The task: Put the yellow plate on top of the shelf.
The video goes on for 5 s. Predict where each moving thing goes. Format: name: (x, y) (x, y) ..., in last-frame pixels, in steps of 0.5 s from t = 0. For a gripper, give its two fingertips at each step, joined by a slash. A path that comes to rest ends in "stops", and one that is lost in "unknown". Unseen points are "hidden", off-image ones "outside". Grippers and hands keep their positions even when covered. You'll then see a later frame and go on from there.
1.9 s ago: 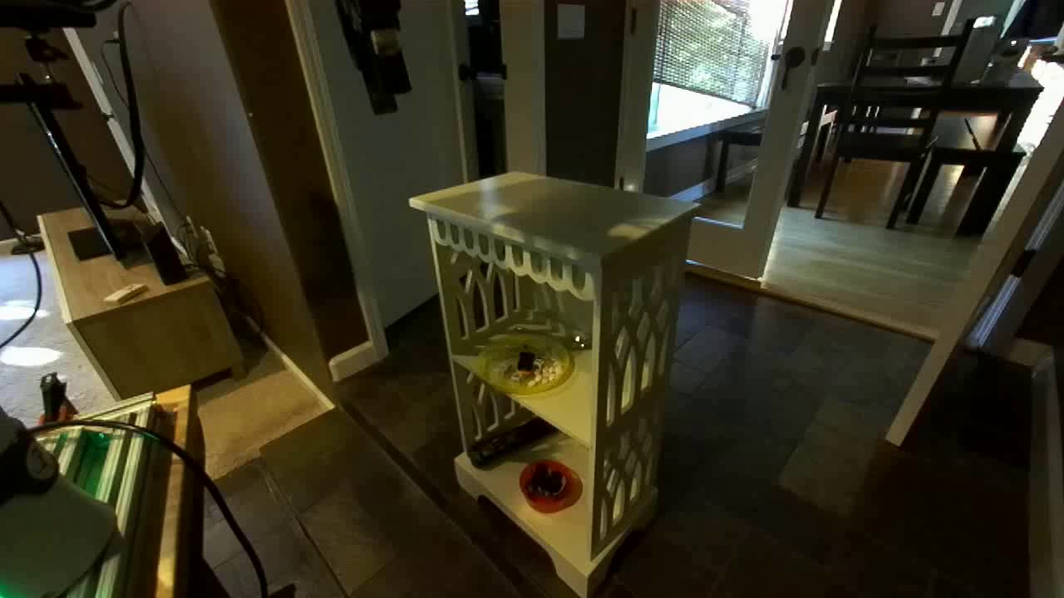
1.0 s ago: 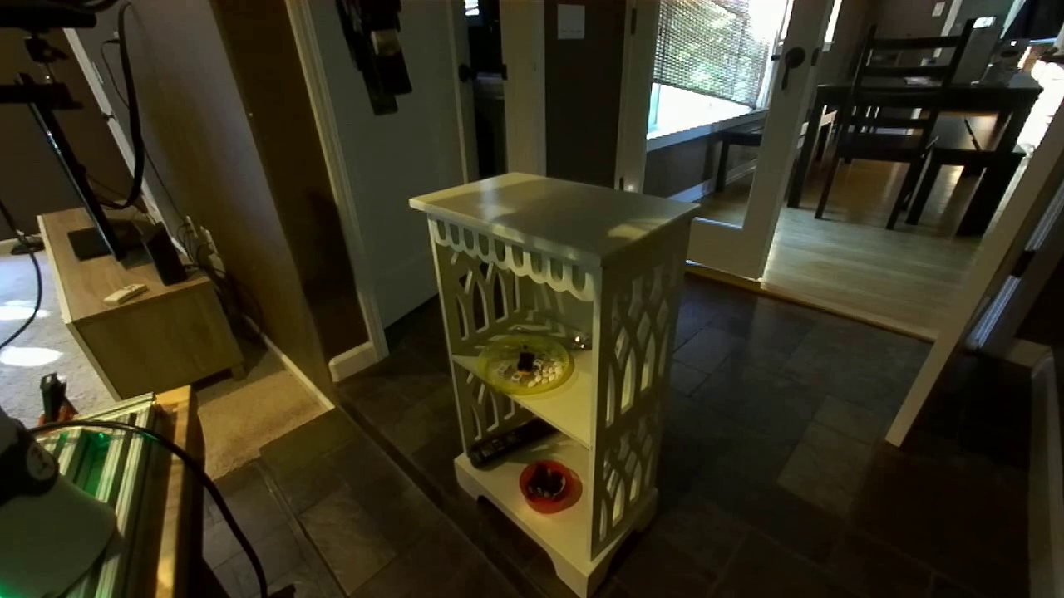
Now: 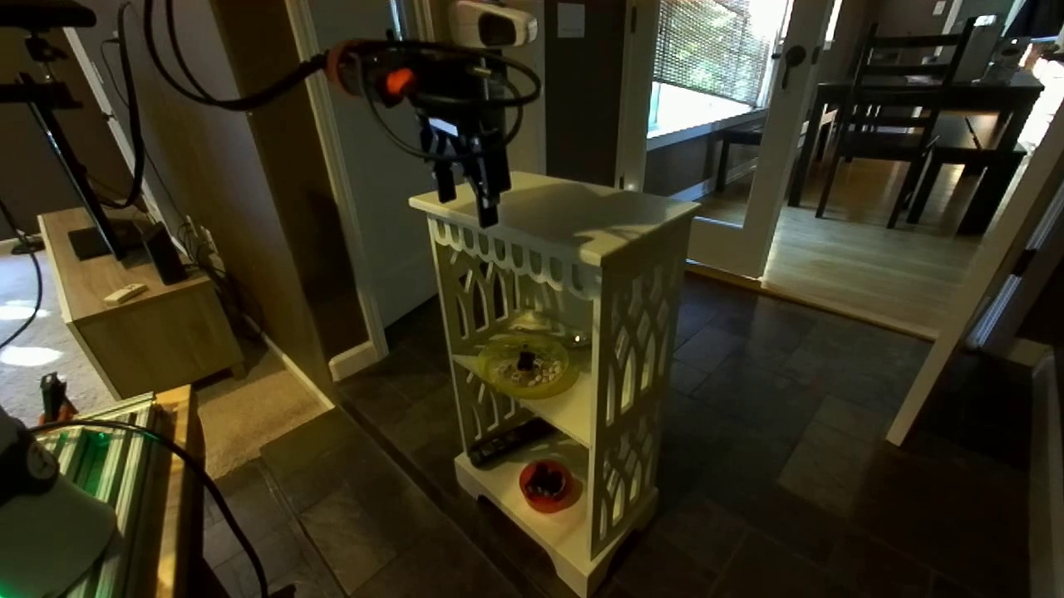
gripper: (489, 224)/(451, 202) (489, 216)/(451, 195) (474, 292)/(454, 254) (477, 362)/(472, 317) (497, 413)/(486, 368) (513, 423)/(496, 380) (524, 411)/(504, 371) (517, 406)/(498, 365) (492, 408)/(484, 363) (471, 453)/(473, 406) (474, 451)/(474, 405)

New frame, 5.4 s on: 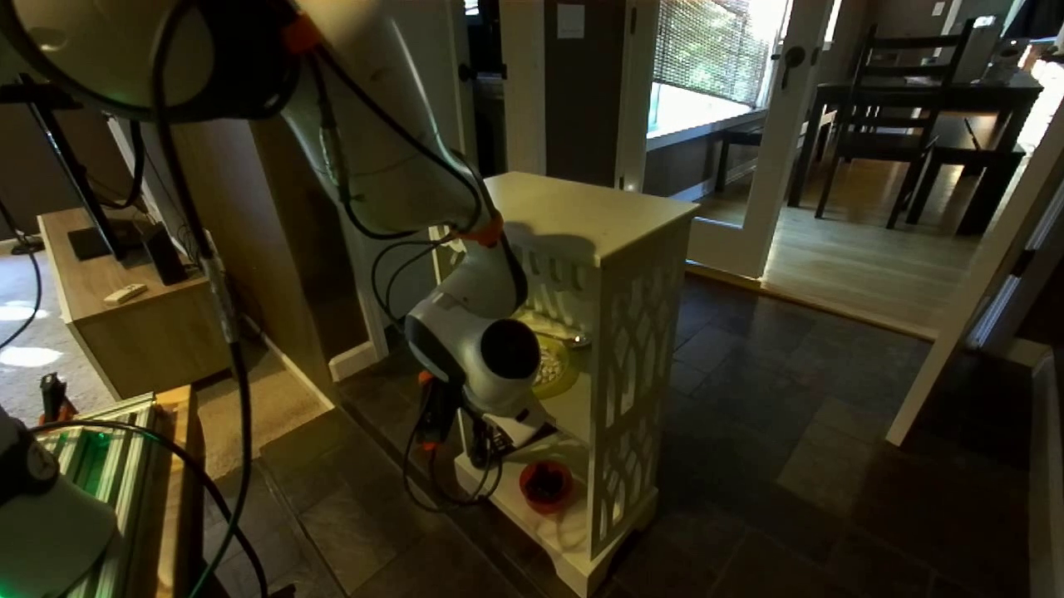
gripper: (479, 442)/(480, 395) (489, 430)/(489, 382) (496, 419)/(495, 379) (491, 402)/(491, 378) (492, 392)/(492, 384) (498, 394)/(499, 379) (500, 387)/(501, 376) (499, 386)/(502, 373) (500, 389)/(503, 379) (502, 390)/(506, 381) (498, 398)/(505, 381)

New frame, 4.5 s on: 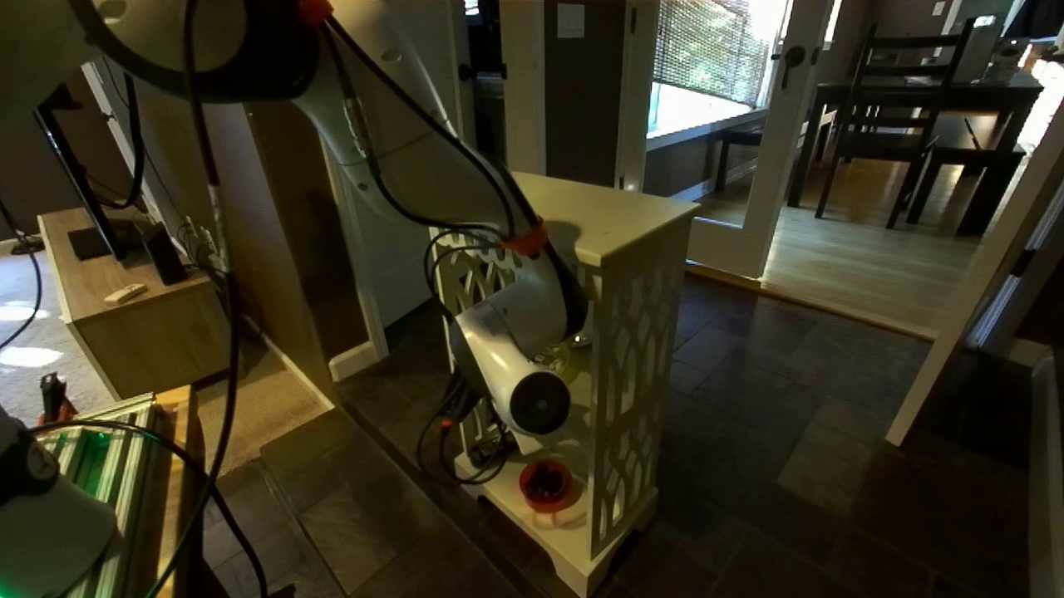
yellow plate: (530, 362) (530, 362) (530, 362) (530, 361) (529, 360) (516, 364) (490, 374) hidden hidden (369, 442) (379, 444)
gripper: (502, 390)/(506, 381) (498, 397)/(505, 382) (497, 393)/(502, 382) (496, 391)/(499, 384) (496, 389)/(497, 386) (488, 390)/(490, 387) (455, 412)/(457, 409) (405, 452)/(406, 449) (367, 477)/(369, 473) (342, 486)/(343, 482) (358, 489)/(358, 485)

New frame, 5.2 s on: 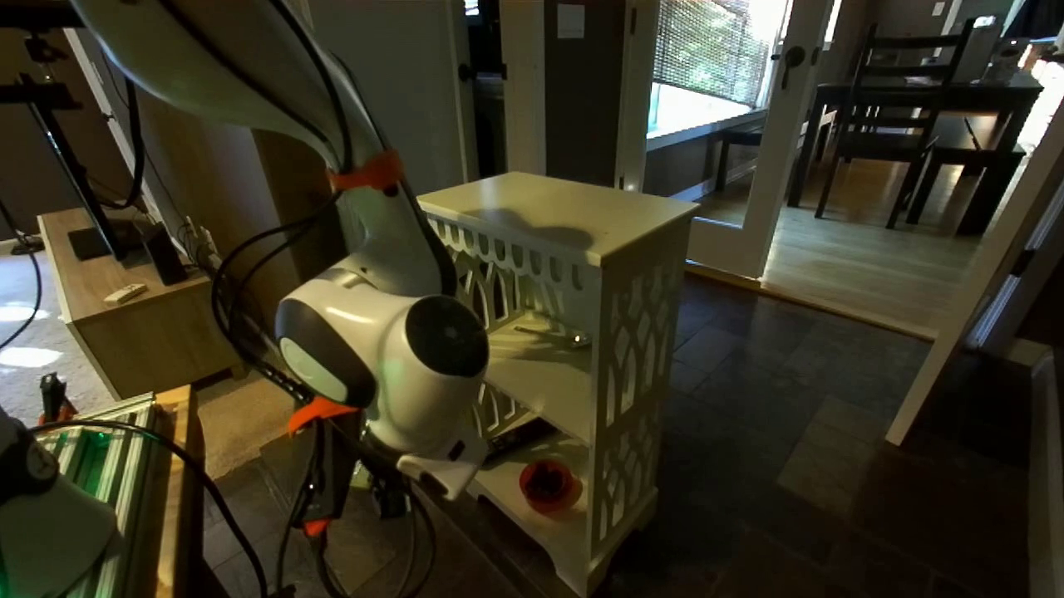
yellow plate: (386, 445) hidden (347, 365) (336, 341) hidden (333, 244) (340, 225) (347, 206) (386, 124) (442, 96) (502, 114)
gripper: (377, 489)/(377, 485) (377, 467)/(376, 463) (328, 425)/(328, 420) (307, 385)/(309, 380) (288, 329)/(291, 325) (271, 284)/(274, 280) (266, 285)/(269, 281) (279, 247)/(282, 243) (305, 145)/(308, 142) (382, 94)/(384, 91) (453, 129)/(455, 126)

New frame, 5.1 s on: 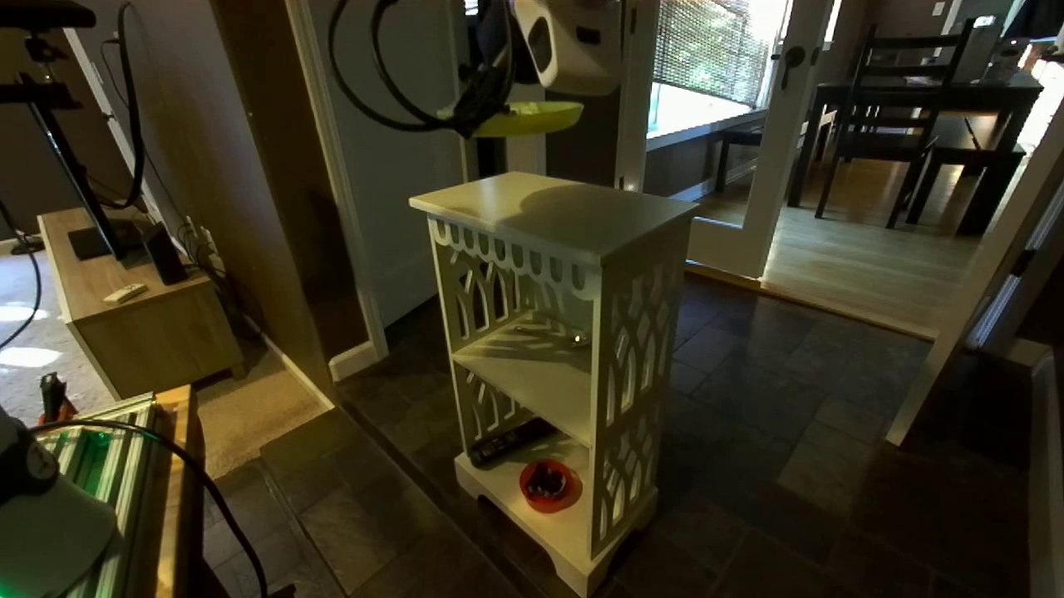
yellow plate: (510, 116) (539, 163) (545, 193) (556, 190) (571, 178) (574, 184) (574, 187) (577, 192) (584, 198) (587, 203) (583, 209)
gripper: (461, 136)/(464, 133) (497, 182)/(500, 179) (506, 206)/(508, 203) (519, 206)/(521, 203) (534, 197)/(536, 194) (535, 201)/(537, 199) (536, 203)/(538, 200) (536, 210)/(538, 207) (547, 213)/(549, 210) (543, 222)/(559, 199) (528, 258)/(548, 219)

